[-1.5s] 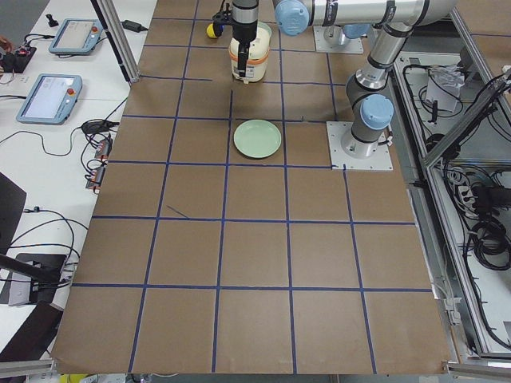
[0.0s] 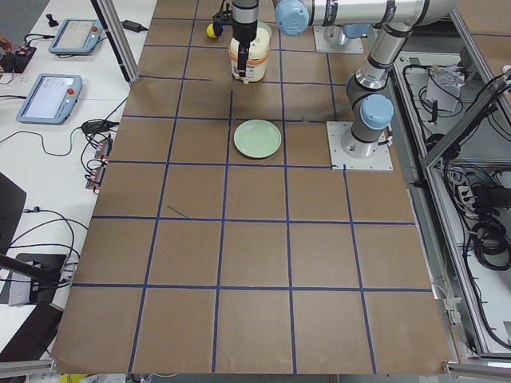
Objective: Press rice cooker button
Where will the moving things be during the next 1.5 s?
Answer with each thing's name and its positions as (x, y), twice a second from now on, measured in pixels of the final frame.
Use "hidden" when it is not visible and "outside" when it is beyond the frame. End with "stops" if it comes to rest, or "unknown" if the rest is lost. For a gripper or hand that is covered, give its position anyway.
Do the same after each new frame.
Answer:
white rice cooker lid: (249, 43) (249, 38) (249, 32) (247, 32)

